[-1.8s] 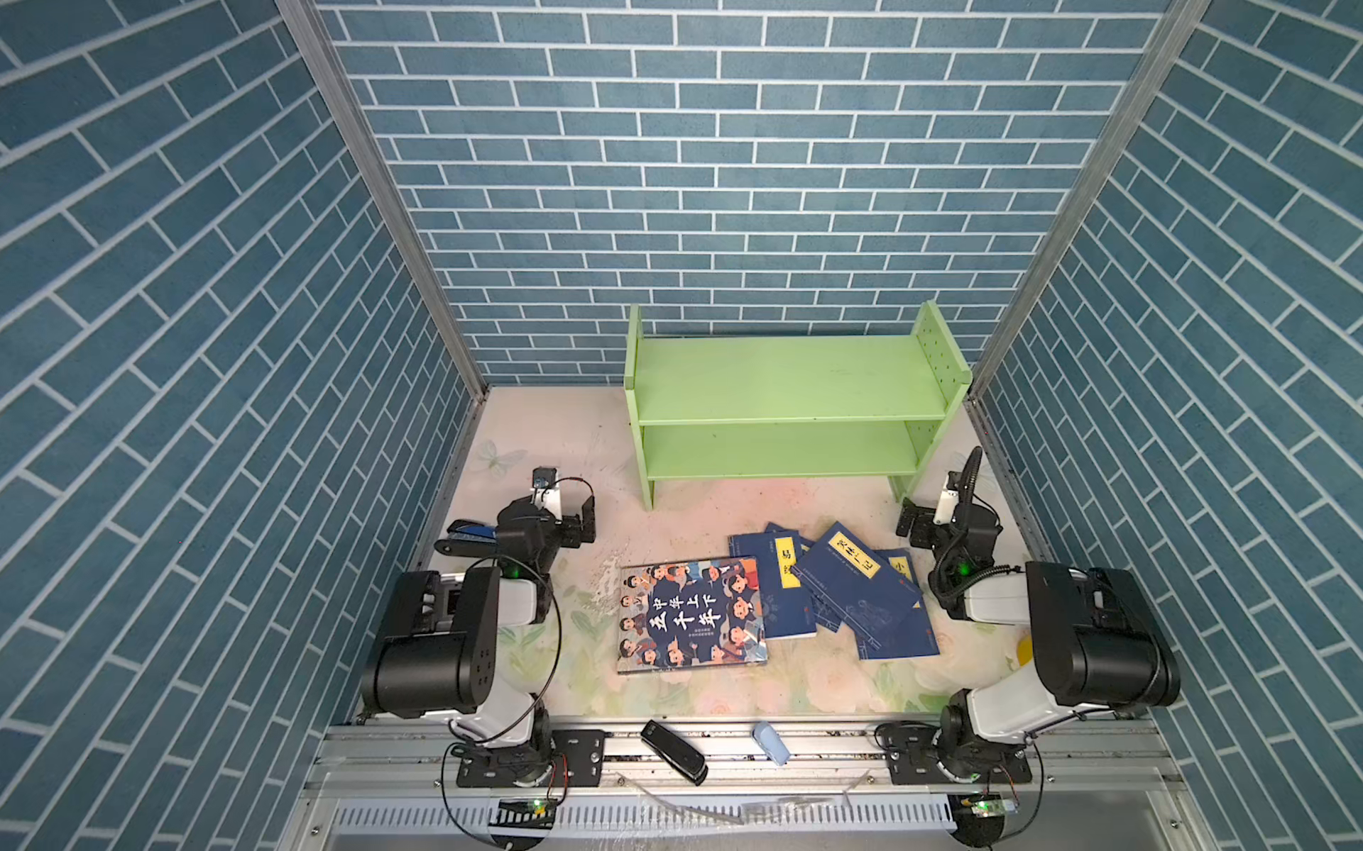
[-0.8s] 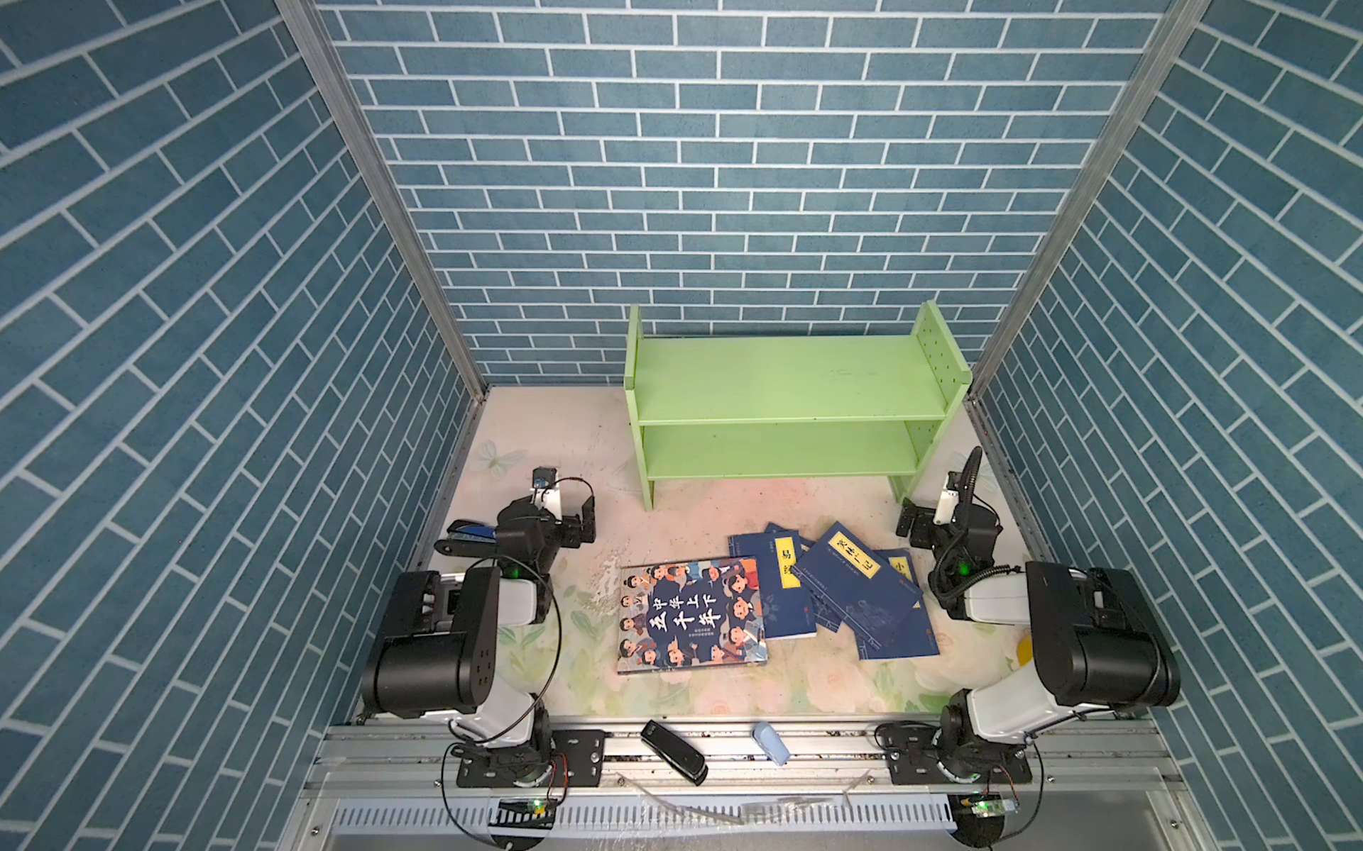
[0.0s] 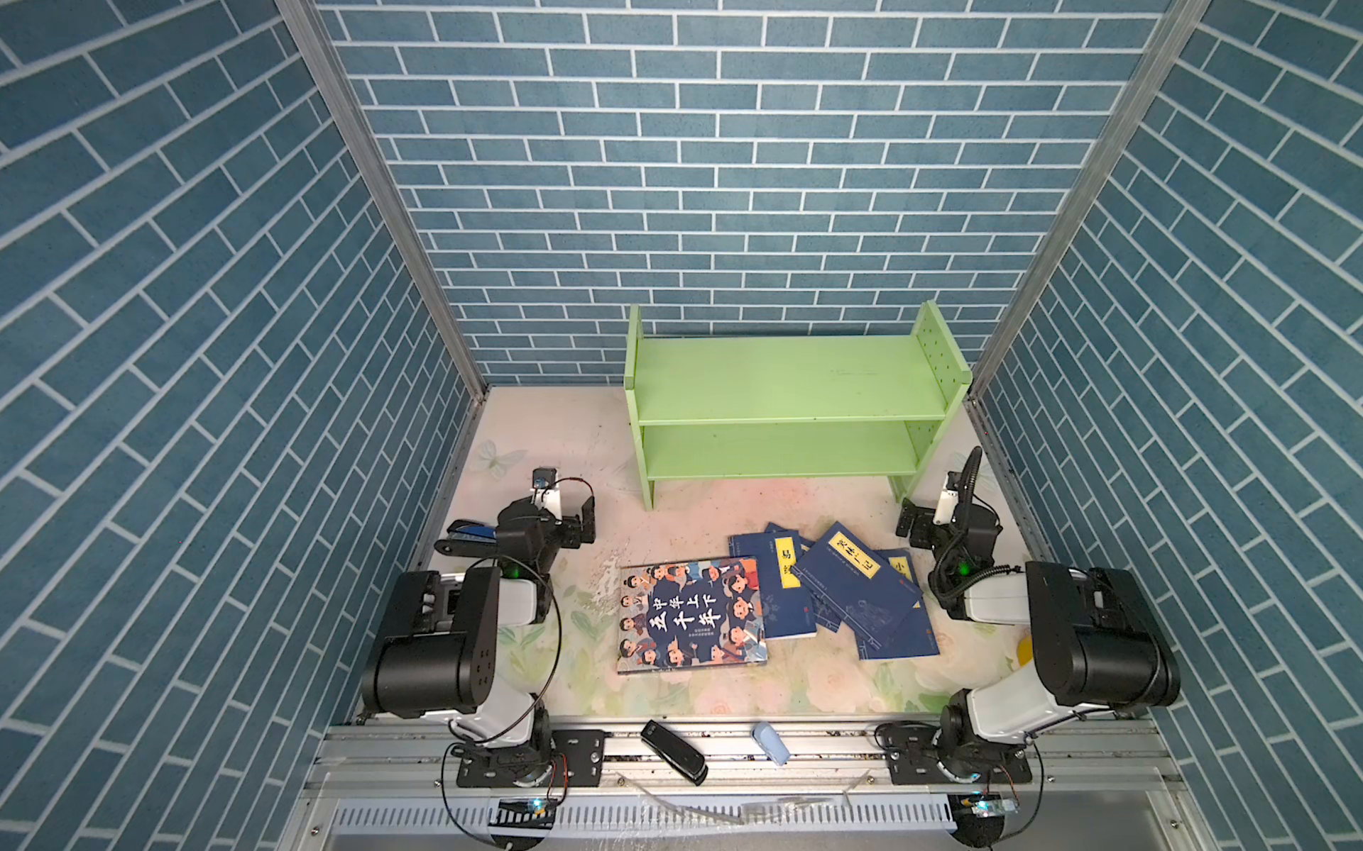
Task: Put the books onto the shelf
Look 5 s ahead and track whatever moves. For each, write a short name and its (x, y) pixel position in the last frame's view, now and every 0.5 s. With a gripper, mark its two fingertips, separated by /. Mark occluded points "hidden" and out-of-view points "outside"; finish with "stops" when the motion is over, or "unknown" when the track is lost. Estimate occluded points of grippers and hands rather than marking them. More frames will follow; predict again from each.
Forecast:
robot's left gripper: (542, 496)/(592, 500) (540, 480)/(591, 486) (537, 487)/(590, 492) (549, 508)/(600, 502) (581, 560)/(622, 542) (598, 569)/(634, 550) (606, 587)/(641, 568) (613, 600)/(647, 583) (624, 604)/(655, 590) (630, 604)/(660, 591) (628, 593)/(662, 582)
robot's right gripper: (906, 502)/(958, 509) (913, 500)/(963, 508) (922, 492)/(970, 500) (892, 500)/(940, 508) (822, 563)/(861, 569) (786, 631)/(819, 639) (775, 644)/(805, 655) (764, 647)/(792, 661) (739, 641)/(763, 654) (732, 647)/(744, 656) (733, 646)/(739, 651)

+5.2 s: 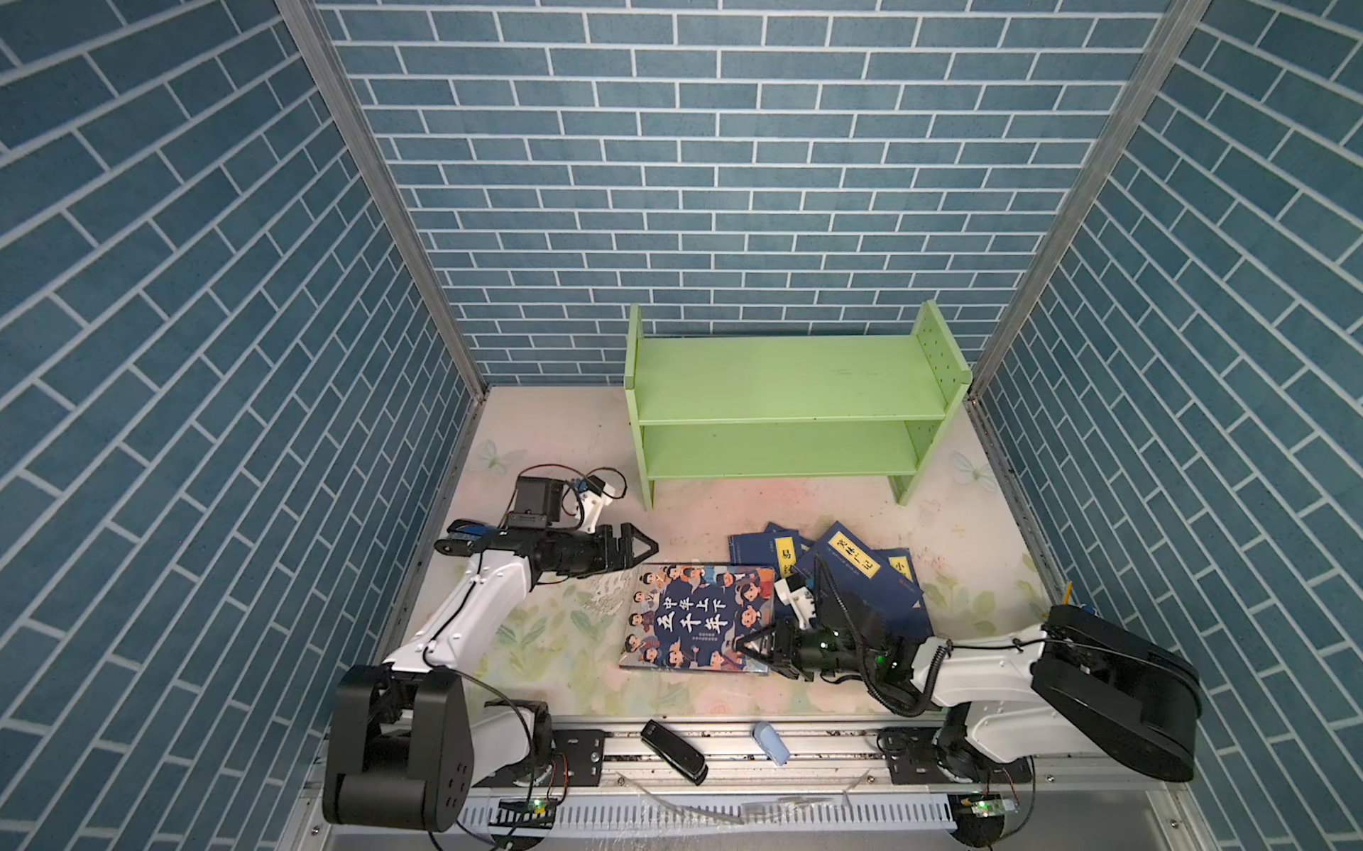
colorful illustrated book: (701, 617) (726, 606) (717, 589) (709, 573) (698, 558) (694, 549) (694, 541) (698, 533) (713, 529) (724, 515) (723, 494)
robot's left gripper: (622, 557)/(657, 549) (602, 557)/(631, 540) (609, 559)/(635, 542) (622, 562)/(641, 543) (638, 558)/(648, 541) (641, 543)/(643, 535) (641, 533)/(644, 526) (640, 530)/(647, 517) (627, 540)/(643, 525) stops
robot's right gripper: (738, 646)/(744, 651) (763, 635)/(769, 639) (757, 610)/(762, 615) (757, 600)/(761, 604) (745, 580)/(748, 584) (741, 572)/(744, 576) (740, 559)/(743, 567) (741, 555)/(743, 560) (760, 548)/(761, 554) (769, 534)/(771, 540) (766, 517)/(767, 523)

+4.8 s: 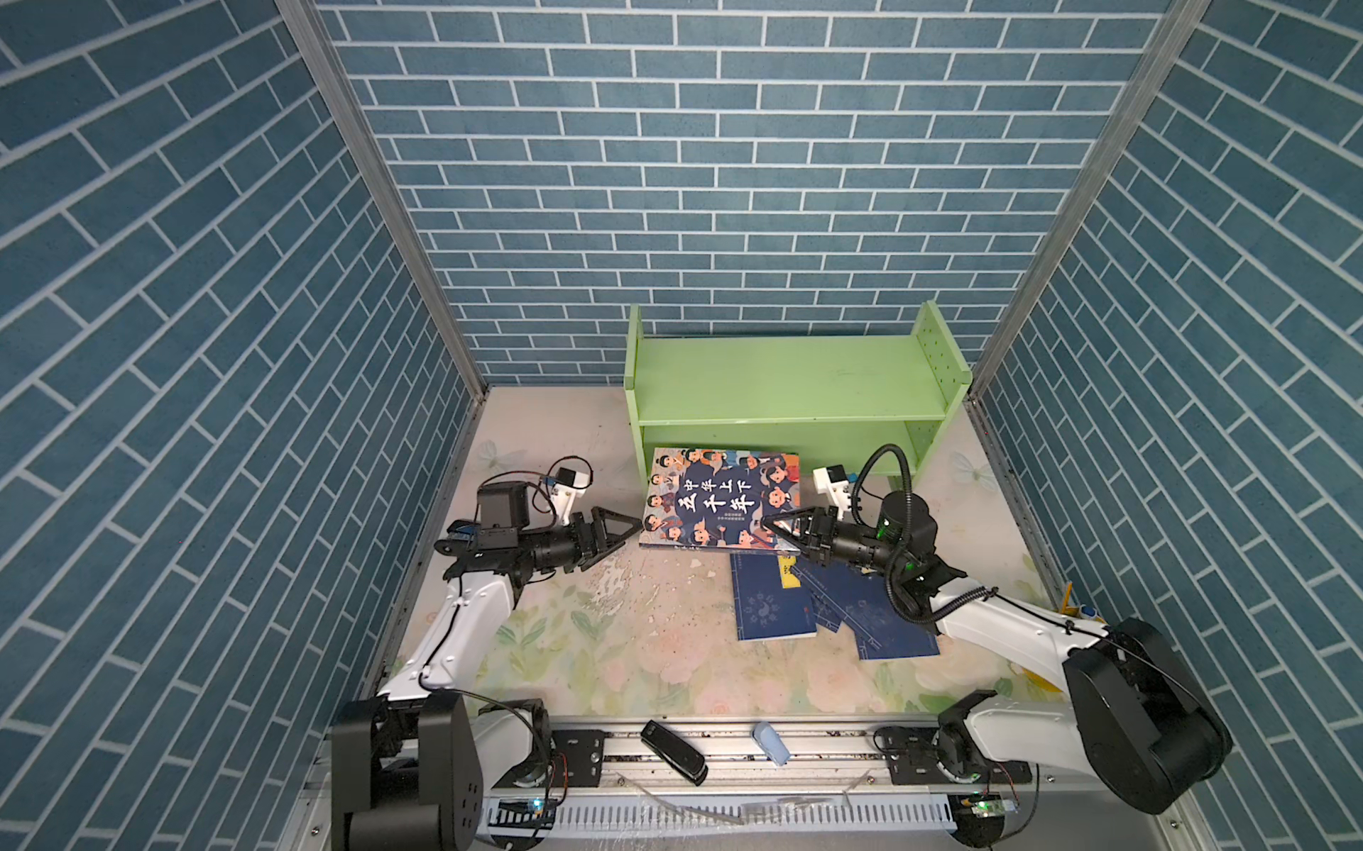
colorful illustrated book: (722, 498) (724, 487) (721, 479) stops
robot's left gripper: (624, 538)/(640, 524) (624, 538)/(640, 524) (626, 529)/(639, 514) (631, 526)/(643, 509) (641, 514)/(652, 498) (656, 505)/(661, 496) stops
robot's right gripper: (767, 519)/(768, 525) (766, 508)/(767, 514) (760, 496)/(760, 502) (762, 487)/(762, 494) (760, 490)/(760, 498) (760, 488)/(760, 495) (761, 482)/(761, 495) (765, 489)/(764, 504) (769, 506)/(770, 513) (765, 496)/(766, 504) (766, 487)/(769, 501)

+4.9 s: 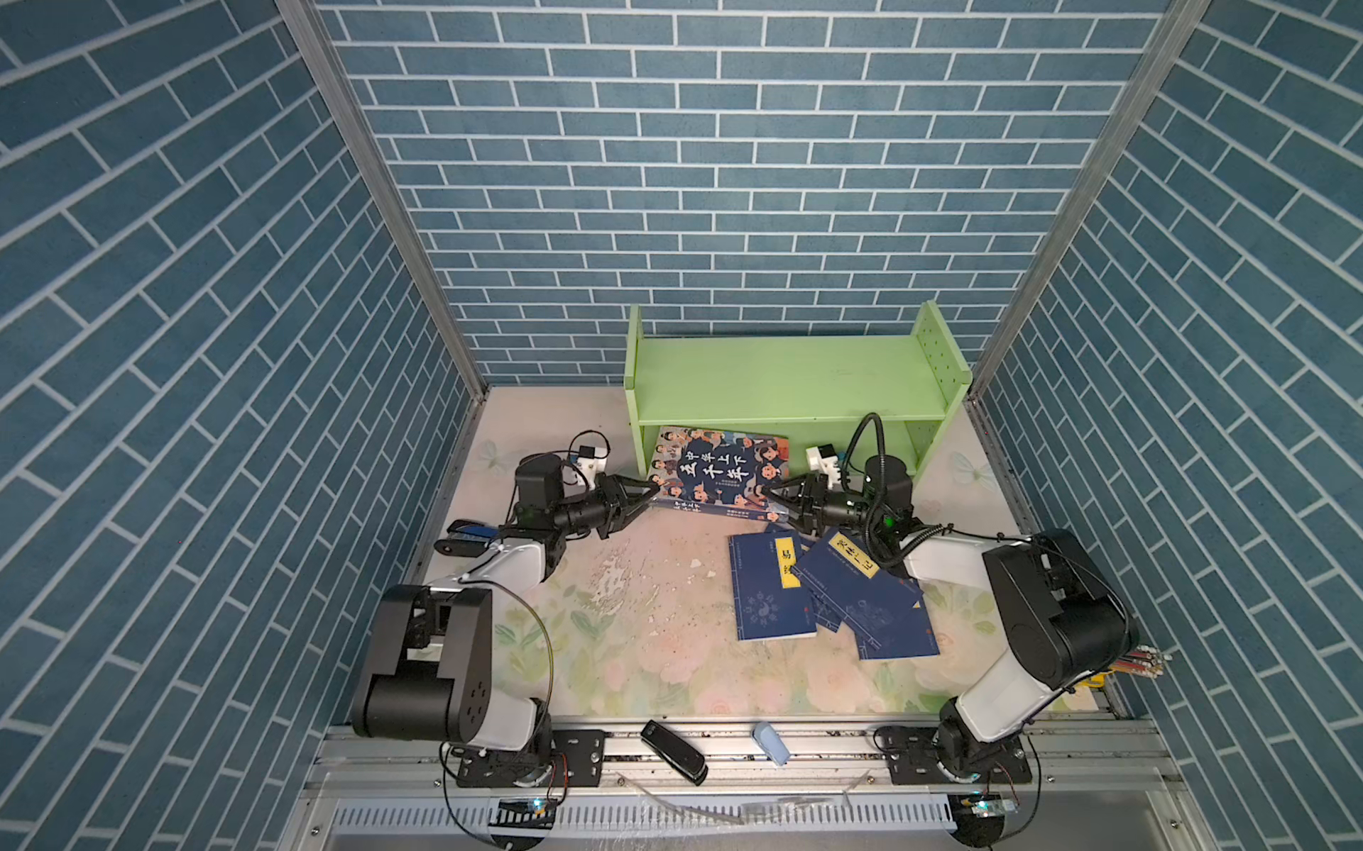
colorful illustrated book: (720, 470) (718, 470) (717, 470) (716, 470) (716, 470) (713, 468) (713, 462) (712, 456) (711, 450) stops
robot's left gripper: (654, 496)/(658, 487) (651, 487)/(655, 478) (649, 484)/(653, 476) (648, 483)/(653, 475) (648, 486)/(652, 477) (646, 491)/(650, 482) (643, 497)/(653, 480) (636, 502)/(651, 487) stops
robot's right gripper: (765, 488)/(767, 501) (773, 490)/(776, 505) (776, 498)/(780, 513) (768, 506)/(773, 522) (768, 509)/(770, 515) (768, 504)/(770, 511) (774, 493)/(775, 500) (776, 482)/(777, 488) (774, 472)/(775, 478) (773, 462)/(775, 470) (775, 460)/(779, 476)

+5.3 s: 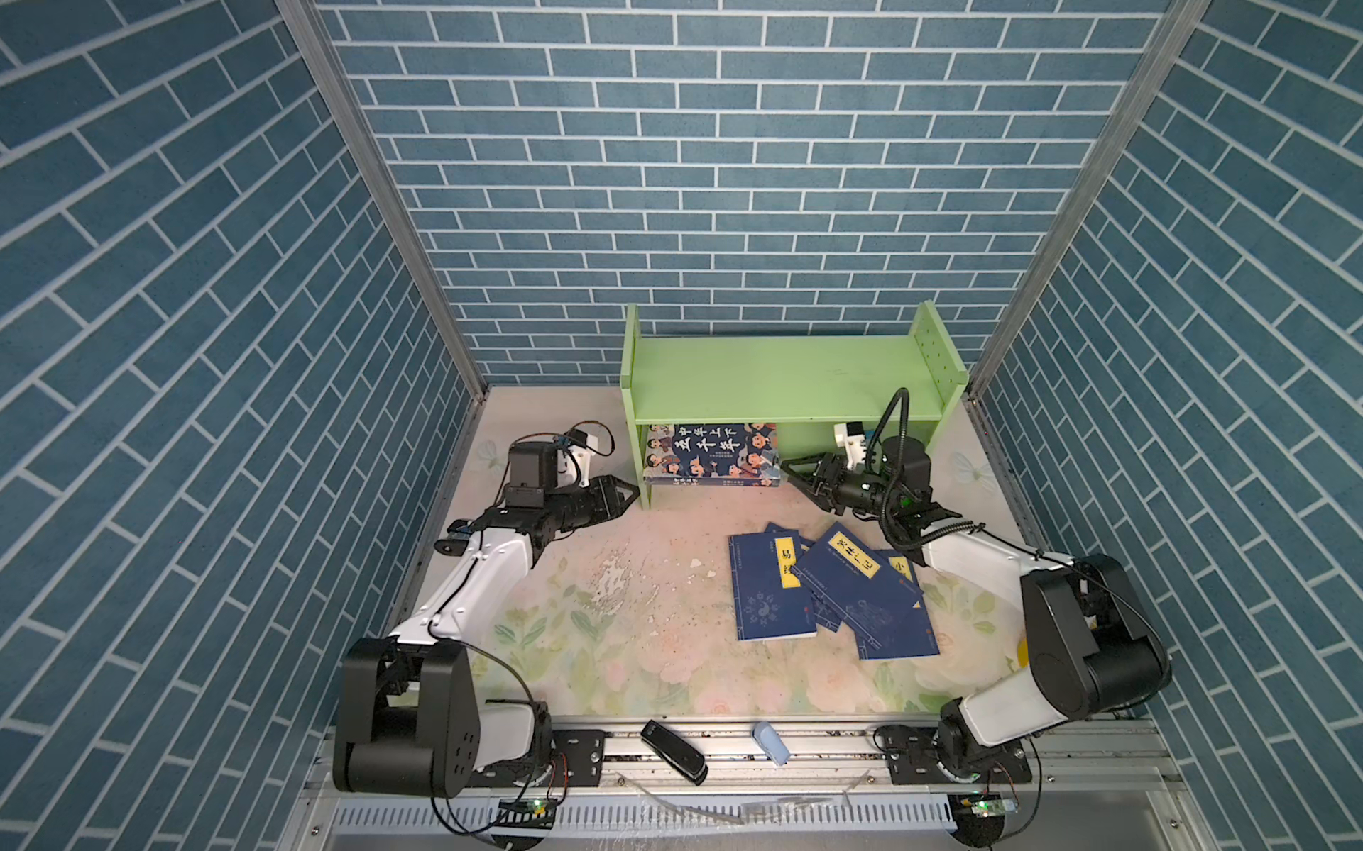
robot's right gripper: (784, 464)/(790, 476) (787, 486)/(789, 489) (773, 491)/(775, 493) (770, 485)/(772, 488) (768, 484)/(770, 487) (767, 485)/(769, 487) (763, 483)/(765, 486) stops

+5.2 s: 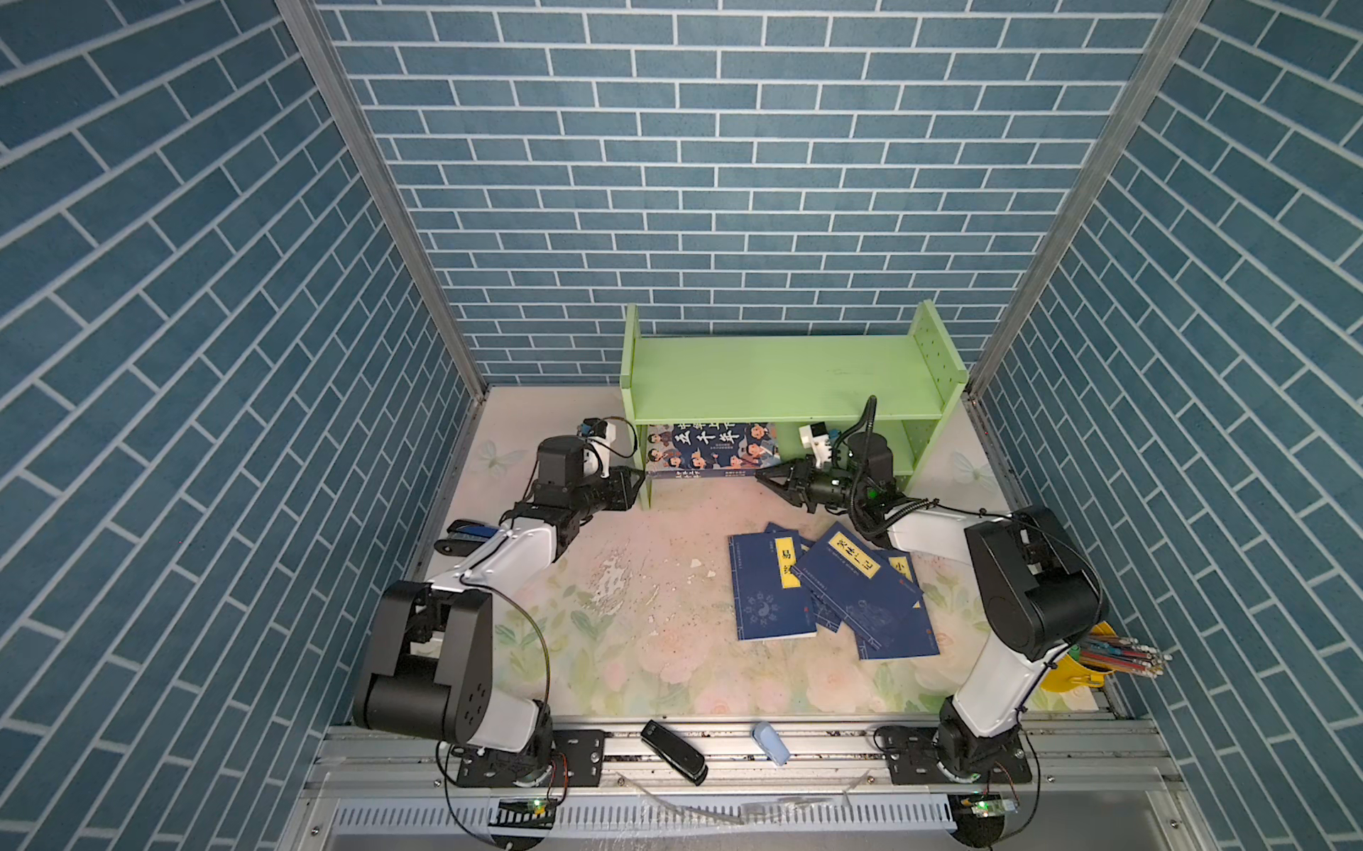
robot's left gripper: (629, 475)/(644, 475) (630, 483)/(644, 483) (634, 479)/(648, 479) (637, 477)/(652, 477) (636, 476)/(651, 476) (634, 475)/(649, 475) (632, 480)/(647, 480) (636, 485)/(652, 485) (647, 502)/(662, 505) (672, 523)/(683, 527) (694, 543)/(705, 547)
robot's right gripper: (758, 472)/(760, 476) (769, 475)/(771, 479) (787, 466)/(788, 468) (788, 471)/(789, 473) (785, 466)/(787, 468) (782, 464)/(783, 467) (779, 465)/(781, 468) (779, 464)/(781, 468) (790, 469)/(795, 478) (829, 517)/(844, 529) (877, 564)/(900, 583)

